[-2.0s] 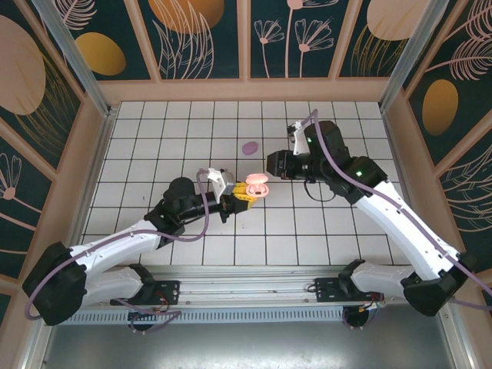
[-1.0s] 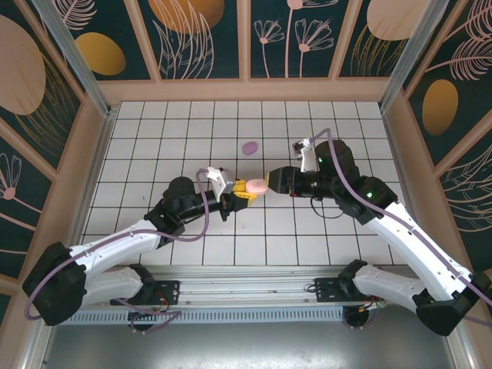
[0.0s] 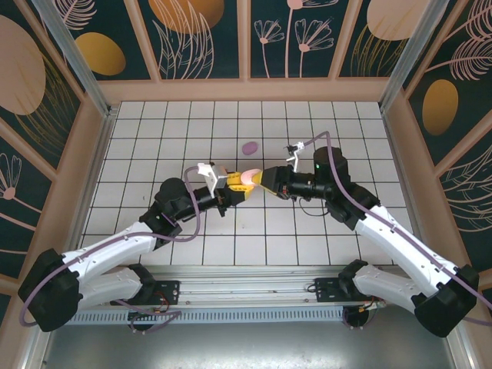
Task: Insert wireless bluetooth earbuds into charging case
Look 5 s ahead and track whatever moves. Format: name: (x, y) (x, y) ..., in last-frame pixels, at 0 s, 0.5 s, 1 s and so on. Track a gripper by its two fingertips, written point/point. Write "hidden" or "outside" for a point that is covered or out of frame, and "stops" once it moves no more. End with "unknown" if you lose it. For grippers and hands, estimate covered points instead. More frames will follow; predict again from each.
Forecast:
pink charging case: (251, 177) (280, 172) (302, 166) (303, 160) (304, 154) (305, 148) stops
robot's left gripper: (248, 179)/(250, 184) (230, 171)/(244, 190) (220, 178)/(236, 192) (217, 181)/(233, 193) (215, 176)/(234, 187) (230, 143)/(249, 151) (243, 147)/(259, 155) (243, 144)/(259, 152) (246, 147)/(259, 153) (242, 160)/(251, 164) (243, 171)/(251, 175)
robot's right gripper: (255, 180)/(257, 182) (278, 163)/(280, 166) (307, 165)/(309, 169) (303, 147)/(306, 151) (304, 147)/(311, 154) (314, 139)/(323, 147) (320, 150)/(331, 157) (321, 167)/(331, 174) (322, 166)/(331, 174) (322, 167)/(331, 175) (311, 173)/(319, 180)

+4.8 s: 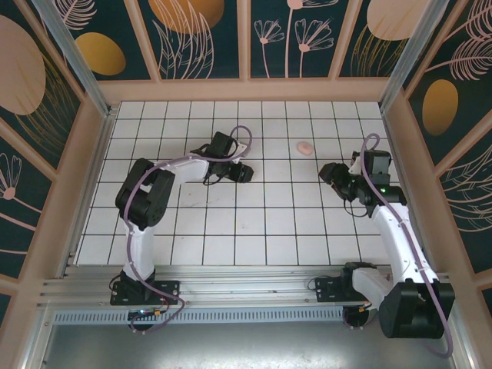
purple charging case: hidden (248, 171) (248, 175) (248, 175) hidden (255, 157) (248, 161) (241, 165) (235, 168) stops
robot's left gripper: (240, 172)/(249, 175) (245, 170)/(252, 175) (246, 172)/(253, 178) (247, 173)/(254, 179) (247, 172)/(253, 179) (233, 153)/(246, 170) (222, 164)/(233, 185) (230, 163)/(238, 182) (234, 163)/(239, 179) (235, 166)/(238, 176) (231, 168)/(234, 177)
robot's right gripper: (319, 172)/(328, 179) (288, 177)/(294, 184) (260, 171)/(268, 180) (251, 168)/(259, 177) (249, 172)/(252, 175) (258, 157)/(260, 159) (252, 160)/(254, 162) (243, 166)/(244, 168) (241, 167)/(242, 170) (241, 166)/(242, 170) (265, 143)/(271, 143)

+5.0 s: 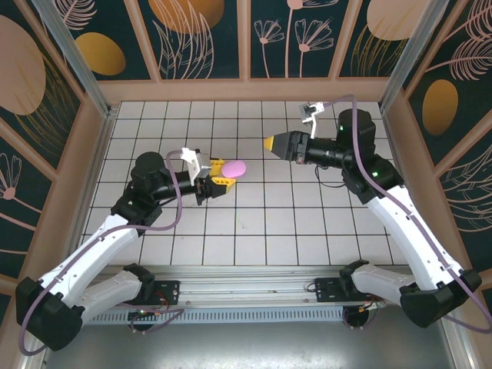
purple charging case: (234, 169) (233, 177) (234, 181) (234, 181) (232, 176) (229, 177) (226, 178) (222, 181) (218, 184) (216, 187) (216, 187)
robot's left gripper: (230, 168)/(234, 178) (228, 177)/(230, 186) (230, 181)/(231, 189) (230, 181)/(232, 189) (230, 181)/(232, 189) (227, 179)/(230, 186) (223, 183)/(227, 189) (217, 188)/(221, 195) (214, 192)/(217, 199) stops
robot's right gripper: (265, 143)/(271, 143) (240, 184)/(249, 167) (234, 189)/(244, 171) (234, 190)/(244, 171) (239, 166)/(251, 152) (239, 162)/(250, 150) (250, 145)/(261, 141) (228, 154)/(237, 156) (197, 163)/(202, 163) (198, 165)/(204, 164) (196, 172)/(202, 171)

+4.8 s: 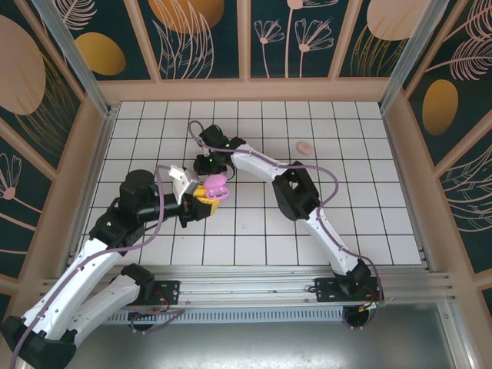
purple charging case: (216, 187) (216, 189) (215, 190) (214, 191) (213, 188) (218, 181) (224, 174) (226, 174) (224, 176) stops
robot's left gripper: (213, 194)/(216, 201) (212, 196)/(216, 203) (211, 197)/(215, 203) (210, 197)/(214, 204) (209, 195)/(213, 202) (214, 189)/(218, 196) (222, 180)/(226, 186) stops
robot's right gripper: (196, 171)/(202, 170) (195, 172)/(202, 171) (195, 171)/(200, 170) (198, 171)/(201, 170) (214, 159)/(218, 159) (252, 156)/(256, 157) (266, 165)/(269, 166) (244, 172)/(248, 172) (225, 173)/(228, 173) (223, 180)/(226, 179) (221, 182)/(225, 181)

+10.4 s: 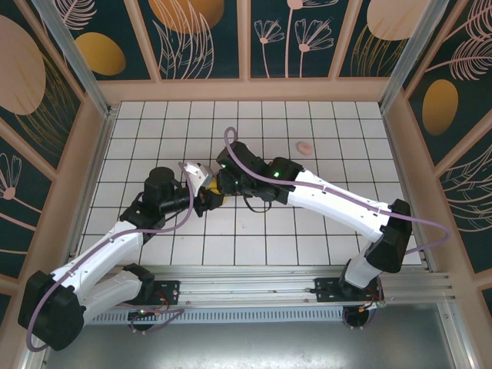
purple charging case: hidden hidden hidden (216, 178) (210, 181) (207, 182) (205, 182) (204, 183) (203, 183) (206, 181) (208, 179)
purple earbud: hidden hidden hidden (213, 184) (207, 187) (204, 188) (202, 188) (201, 189) (200, 189) (203, 187) (205, 185)
robot's left gripper: (223, 185)/(227, 191) (223, 185)/(227, 191) (220, 182)/(224, 188) (213, 184)/(218, 190) (206, 190)/(211, 195) (204, 189)/(209, 194) (201, 189)/(207, 194) (200, 190)/(206, 196) (200, 190)/(205, 195) (203, 188)/(208, 193) (210, 186)/(215, 192)
robot's right gripper: (220, 182)/(225, 182) (216, 183)/(225, 183) (221, 173)/(229, 173) (264, 155)/(272, 157) (239, 172)/(245, 174) (223, 170)/(229, 171) (222, 169)/(228, 171) (220, 171)/(226, 172) (223, 171)/(226, 171) (242, 163)/(245, 163) (241, 161)/(244, 160)

